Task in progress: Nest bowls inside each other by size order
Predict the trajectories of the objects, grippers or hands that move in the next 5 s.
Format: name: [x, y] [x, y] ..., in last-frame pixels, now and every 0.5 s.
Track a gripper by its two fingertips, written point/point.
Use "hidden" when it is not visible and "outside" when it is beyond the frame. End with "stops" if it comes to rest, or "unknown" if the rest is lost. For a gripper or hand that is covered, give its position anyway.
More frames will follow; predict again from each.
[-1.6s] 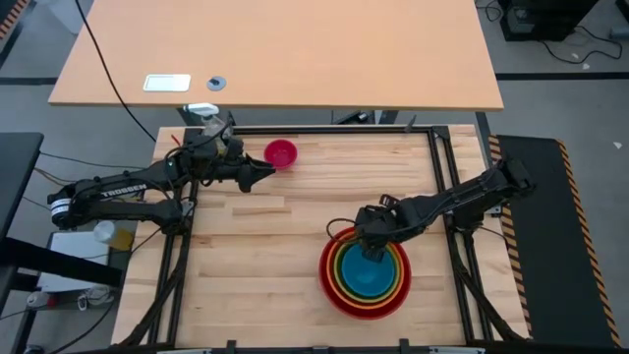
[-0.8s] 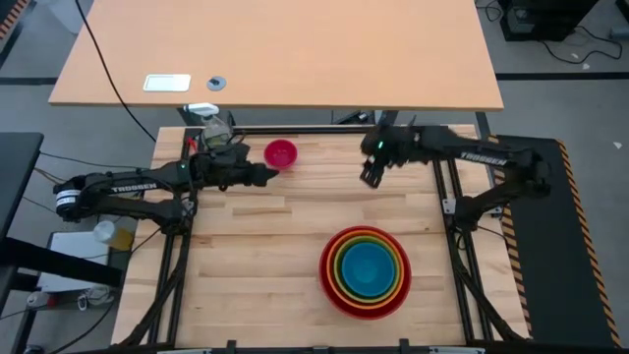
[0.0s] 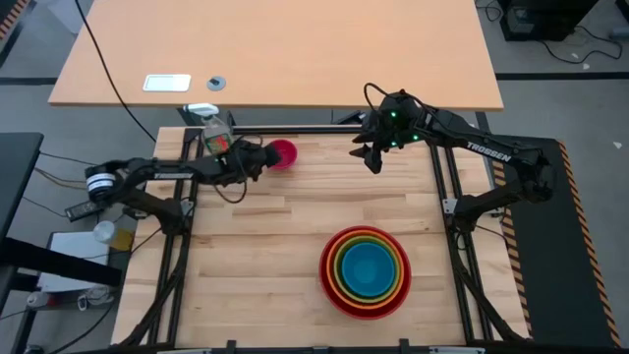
small pink bowl: [280, 153] [278, 155] [277, 157] [282, 162] [293, 178] [310, 205] [339, 212] [356, 229] [362, 248] [367, 253] [368, 265]
robot's left gripper: [267, 161]/[274, 156] [263, 163]/[271, 158] [266, 170]/[275, 165] [275, 169]/[275, 169] [290, 178]/[290, 178] [304, 200]/[304, 200] [340, 202]/[340, 202] [357, 222]/[358, 222] [354, 242]/[355, 242] [361, 246]/[362, 246] [359, 255]/[359, 255]
robot's right gripper: [351, 153]/[354, 143] [351, 154]/[353, 144] [349, 152]/[351, 143] [348, 151]/[351, 143] [344, 147]/[348, 140] [361, 134]/[367, 130] [384, 144]/[388, 138] [395, 151]/[398, 143] [386, 166]/[389, 159] [387, 162]/[390, 154] [399, 155]/[402, 147]

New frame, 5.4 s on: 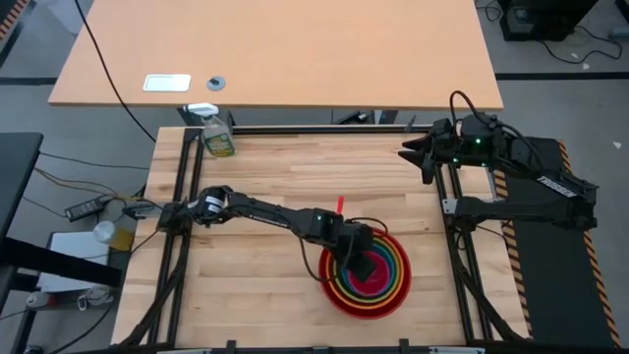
robot's left gripper: [358, 263]/[359, 263] [361, 257]/[363, 259] [355, 261]/[362, 267] [351, 249]/[360, 259] [347, 242]/[353, 251] [355, 245]/[359, 256] [344, 215]/[347, 226] [301, 201]/[304, 209] [267, 196]/[270, 201] [254, 196]/[257, 199] [246, 192]/[247, 194]
robot's right gripper: [399, 153]/[402, 146] [399, 154]/[402, 147] [399, 154]/[402, 147] [398, 155]/[402, 148] [398, 155]/[402, 148] [397, 155]/[400, 148] [414, 163]/[416, 156] [419, 175]/[419, 170] [411, 180]/[412, 176] [403, 174]/[402, 172] [401, 169]/[399, 168]

